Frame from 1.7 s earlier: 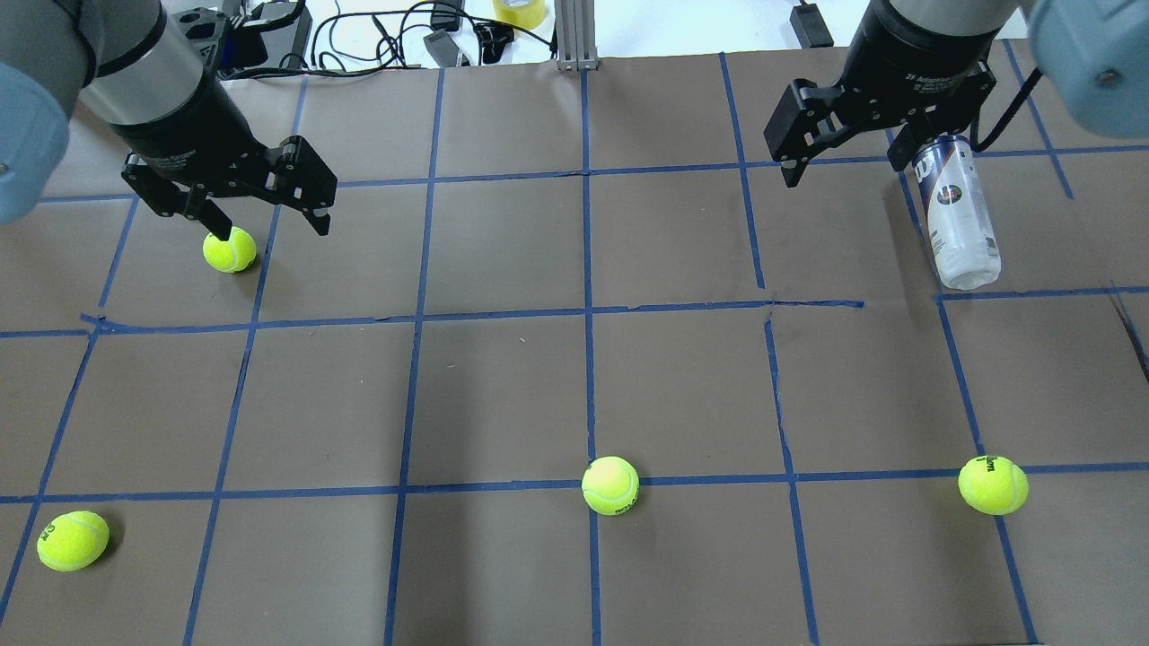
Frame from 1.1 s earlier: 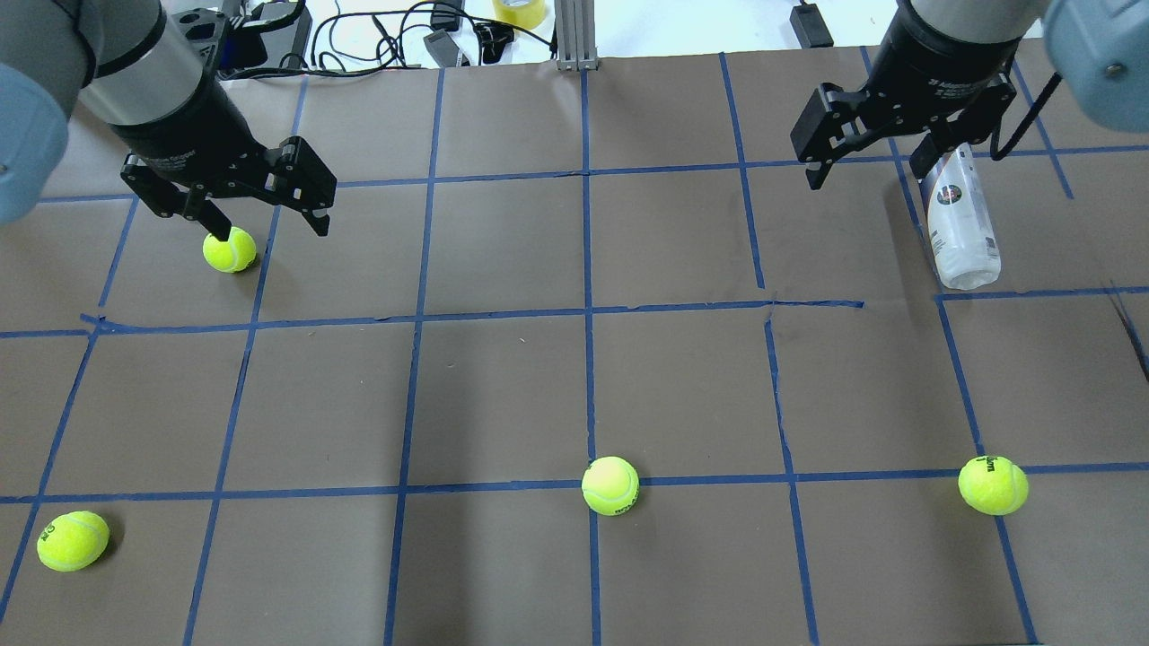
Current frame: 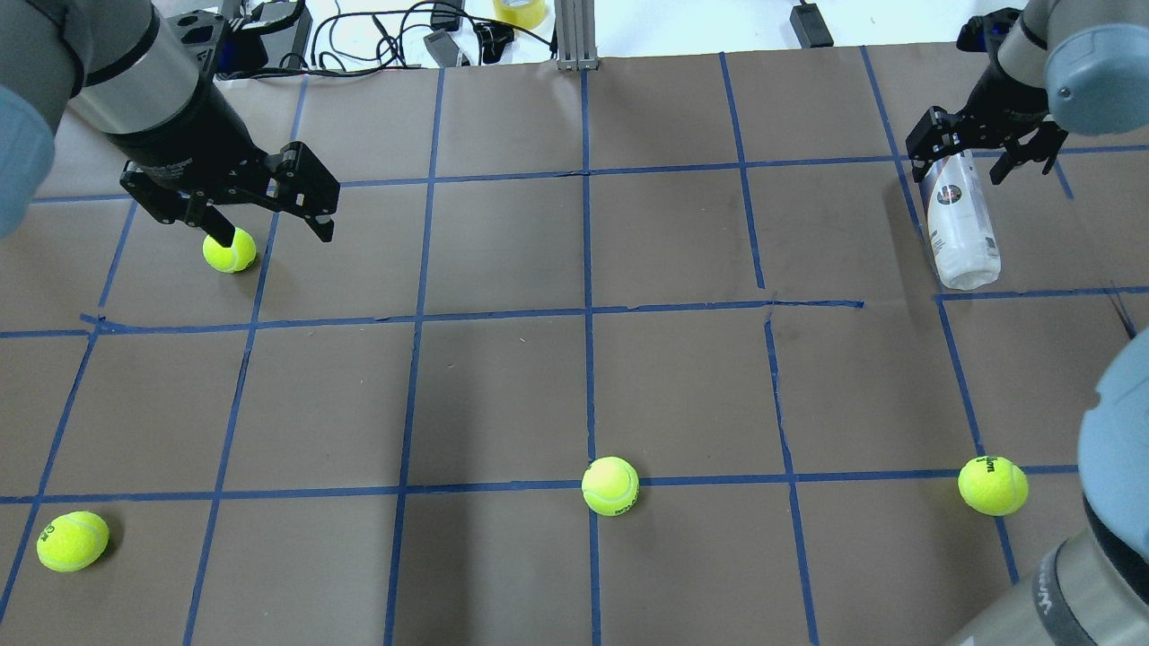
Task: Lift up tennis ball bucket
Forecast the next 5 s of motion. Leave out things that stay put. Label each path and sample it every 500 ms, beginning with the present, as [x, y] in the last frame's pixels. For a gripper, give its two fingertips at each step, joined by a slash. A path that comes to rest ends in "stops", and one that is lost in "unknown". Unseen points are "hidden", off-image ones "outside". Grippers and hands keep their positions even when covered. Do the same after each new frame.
white and navy tennis ball can: [957, 212] [957, 212] [957, 212] [957, 212] [956, 212] [953, 212] [951, 211] [948, 205] [904, 195] [821, 181] [736, 176]
robot's left gripper: [236, 240]/[327, 234] [236, 240]/[327, 234] [232, 240]/[324, 234] [231, 241]/[323, 236] [230, 243]/[322, 238] [229, 244]/[322, 239] [227, 245]/[319, 240] [217, 243]/[309, 239] [178, 238]/[268, 238] [151, 241]/[241, 237] [140, 242]/[230, 237]
robot's right gripper: [921, 176]/[993, 178] [926, 198]/[992, 202] [922, 208]/[985, 212] [918, 216]/[980, 219] [916, 220]/[977, 223] [915, 223]/[975, 226] [919, 225]/[969, 226] [922, 223]/[969, 217] [887, 212]/[926, 192] [809, 198]/[837, 165] [721, 204]/[735, 161]

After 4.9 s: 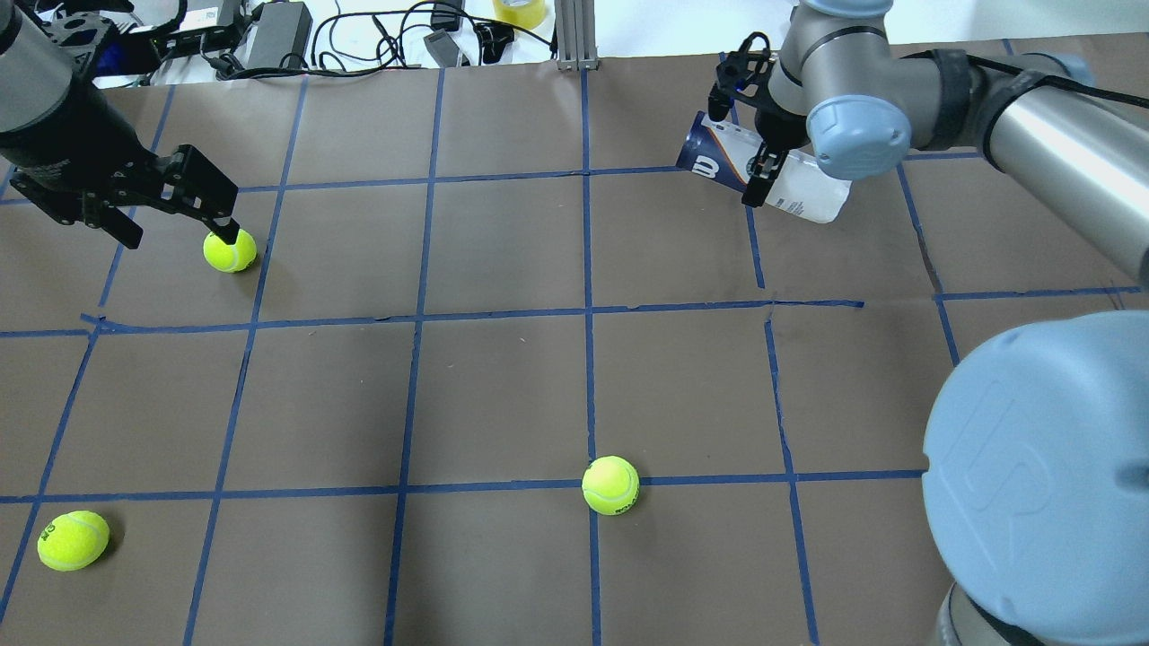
white and navy tennis ball can: [763, 170] [669, 191] [596, 212] [563, 232] [529, 253] [523, 264] [523, 272] stops
robot's left gripper: [142, 242]/[232, 237] [138, 242]/[228, 237] [139, 242]/[229, 237] [139, 243]/[229, 238] [138, 244]/[229, 239] [140, 244]/[230, 239] [141, 244]/[231, 239] [140, 243]/[230, 238] [156, 246]/[241, 245] [226, 242]/[299, 232] [334, 235]/[386, 217]
robot's right gripper: [750, 202]/[767, 161] [658, 216]/[666, 170] [591, 243]/[587, 195] [549, 268]/[548, 220] [532, 285]/[535, 237] [522, 291]/[526, 240] [507, 291]/[513, 233] [512, 264]/[526, 204] [566, 212]/[600, 150] [668, 200]/[729, 150] [784, 170]/[868, 138]

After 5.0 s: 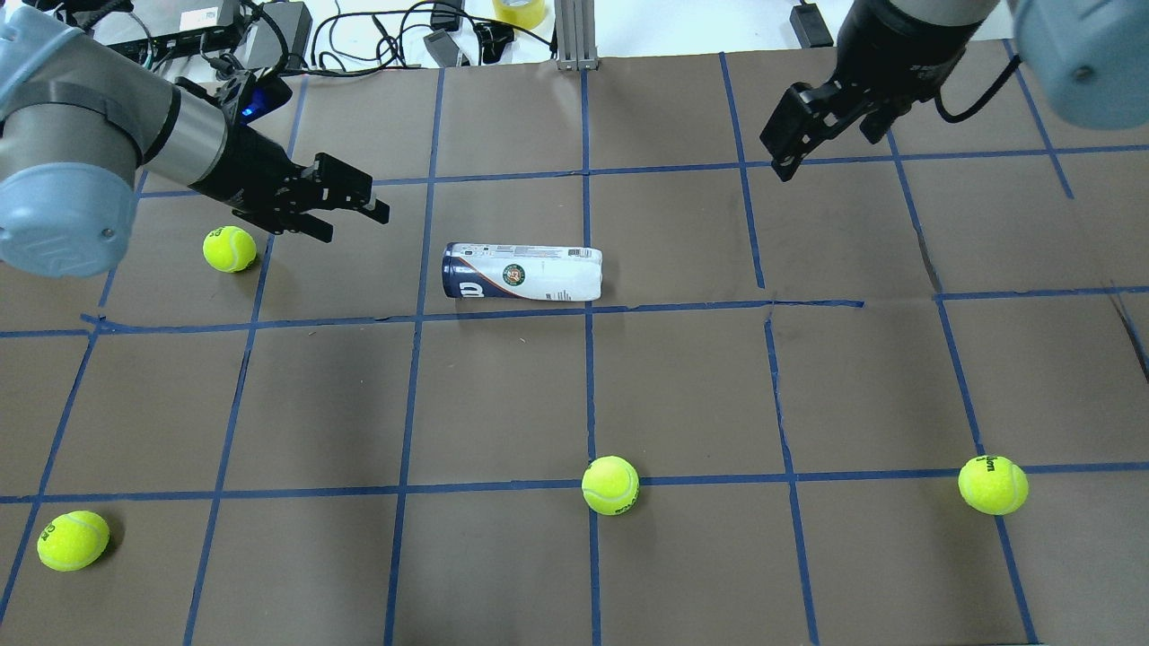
white and navy tennis ball can: [522, 273] [522, 273] [522, 273] [522, 273] [522, 273] [525, 273] [533, 270] [530, 253] [505, 228] [471, 212] [456, 207]
robot's left gripper: [333, 235]/[385, 217] [379, 238]/[422, 217] [413, 254]/[451, 233] [444, 261]/[482, 238] [450, 269]/[486, 246] [457, 271]/[491, 249] [472, 274]/[502, 255] [483, 244]/[487, 241] [476, 198]/[476, 198] [452, 163]/[452, 163] [438, 158]/[438, 158]
robot's right gripper: [783, 170]/[866, 138] [819, 159]/[921, 147] [823, 168]/[931, 170] [825, 171]/[932, 173] [824, 175]/[931, 177] [823, 175]/[930, 177] [823, 176]/[930, 177] [821, 175]/[929, 177] [820, 182]/[927, 184] stops

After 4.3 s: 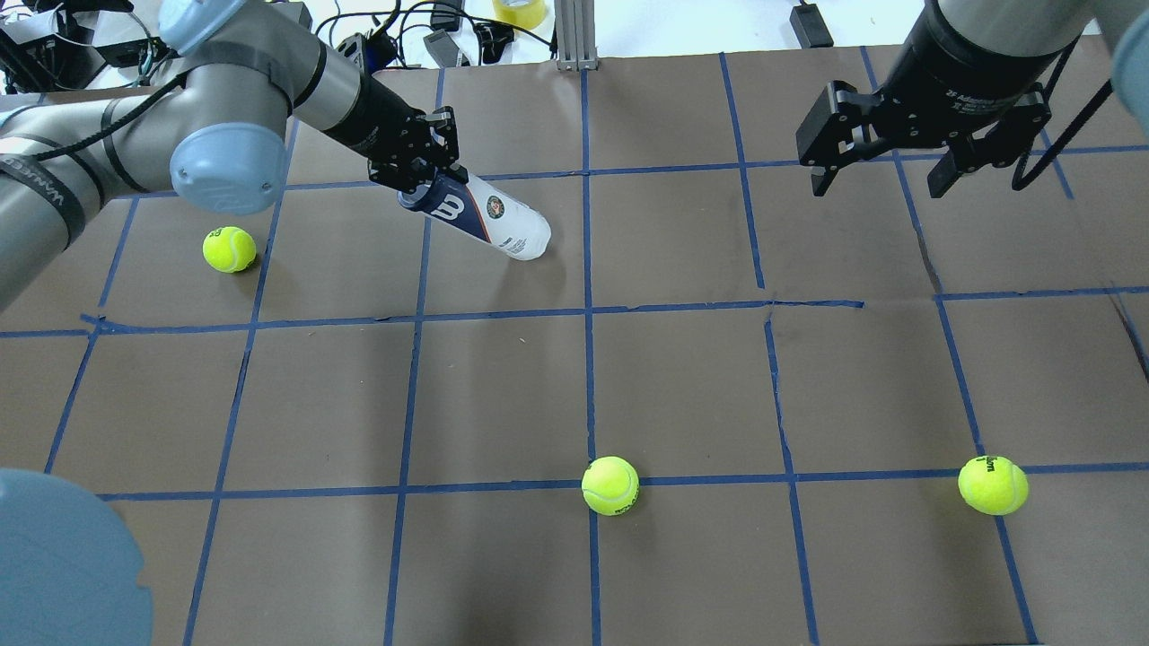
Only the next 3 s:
white and navy tennis ball can: [478, 214] [462, 209] [447, 204] stops
robot's left gripper: [462, 178]/[462, 178] [439, 154]/[439, 154] [451, 169]/[451, 169] [437, 179]/[481, 176] [421, 158]/[493, 152] [346, 129]/[428, 123] [239, 165]/[328, 164]

